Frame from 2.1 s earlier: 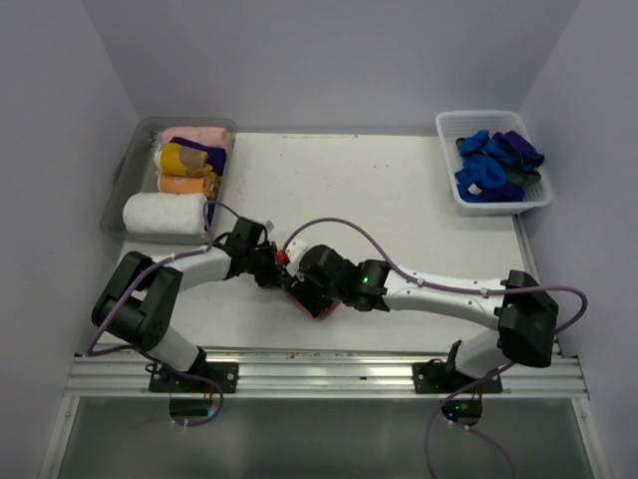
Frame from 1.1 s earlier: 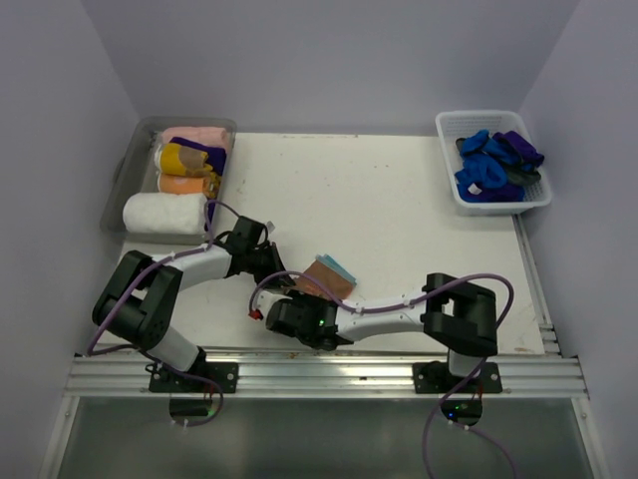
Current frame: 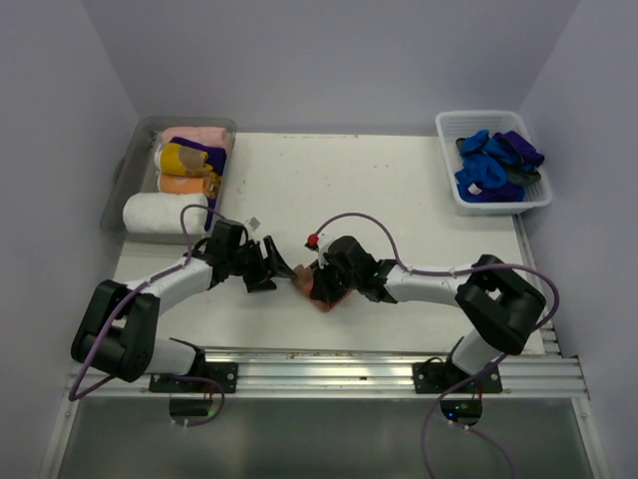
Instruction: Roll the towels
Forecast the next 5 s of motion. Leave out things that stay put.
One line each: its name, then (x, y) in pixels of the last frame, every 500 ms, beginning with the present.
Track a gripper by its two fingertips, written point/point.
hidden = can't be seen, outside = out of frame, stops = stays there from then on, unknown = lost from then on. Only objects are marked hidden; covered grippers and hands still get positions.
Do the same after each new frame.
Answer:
robot's left gripper: (277, 285)/(295, 275) (292, 283)/(308, 273) (301, 282)/(306, 278) (299, 283)/(304, 279) (297, 284)/(303, 280) (289, 282)/(308, 270) (291, 282)/(312, 270) (293, 288)/(313, 277) (298, 289)/(308, 283) stops
robot's right gripper: (312, 295)/(313, 294) (311, 295)/(311, 295) (311, 297)/(316, 295) (309, 301)/(325, 287) (307, 307)/(315, 291) (317, 295)/(320, 292) (312, 295)/(315, 294) (313, 295)/(315, 294) (314, 298)/(323, 294) (298, 298)/(314, 279) (310, 308)/(318, 294)

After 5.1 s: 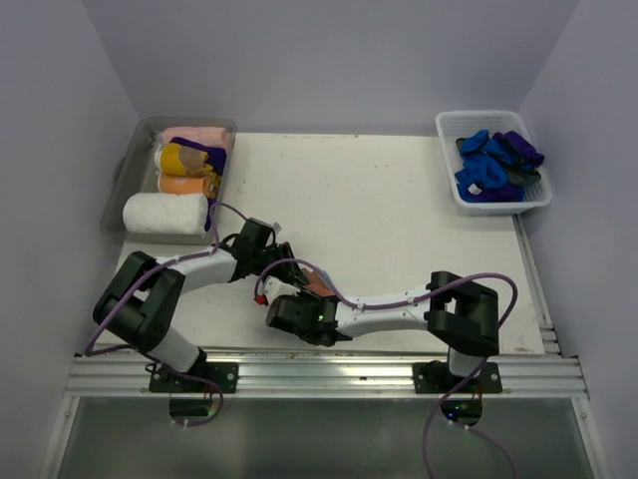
orange and brown towel: (316, 293) (313, 294) (308, 295) (308, 297) (306, 297) (305, 295) (305, 293) (304, 290) (303, 289) (302, 283) (274, 220)
robot's left gripper: (296, 290)/(308, 283) (287, 284)/(309, 272) (290, 287)/(311, 275) (298, 285)/(306, 280) (298, 285)/(305, 281) (297, 285)/(305, 280) (289, 285)/(311, 272) (290, 286)/(311, 275) (295, 287)/(311, 277) (303, 282)/(307, 279) (295, 233)/(298, 230)
robot's right gripper: (312, 305)/(317, 296) (315, 298)/(320, 293) (310, 295)/(314, 292) (307, 300)/(318, 294) (294, 303)/(312, 281) (306, 306)/(311, 296) (314, 294)/(318, 290) (307, 296)/(311, 293) (305, 296)/(309, 294) (299, 300)/(317, 290) (332, 261)/(358, 250)

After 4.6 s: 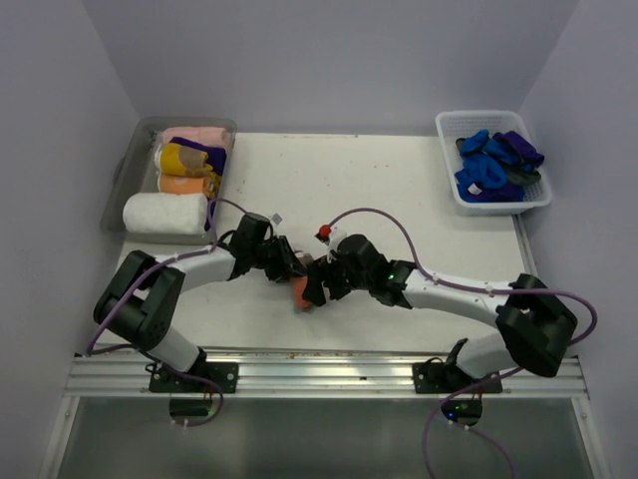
orange and brown towel: (302, 281) (264, 197) (169, 164) (167, 177) (170, 184) (166, 176) (167, 183) stops
robot's left gripper: (305, 277)/(308, 274) (274, 199)/(278, 196) (167, 159)/(168, 154) (163, 175)/(164, 171) (167, 182)/(167, 177) (164, 174)/(164, 169) (166, 178)/(166, 174) (164, 195)/(167, 181) (156, 195)/(163, 173) (148, 195)/(160, 169) (154, 191)/(183, 169)
robot's right gripper: (303, 295)/(323, 283) (338, 260)/(365, 251) (336, 270)/(362, 260) (331, 277)/(356, 267) (329, 277)/(354, 268) (327, 278)/(351, 269) (326, 278)/(350, 268) (325, 279)/(349, 269) (325, 279)/(349, 269) (324, 279)/(349, 269) (343, 263)/(377, 256)

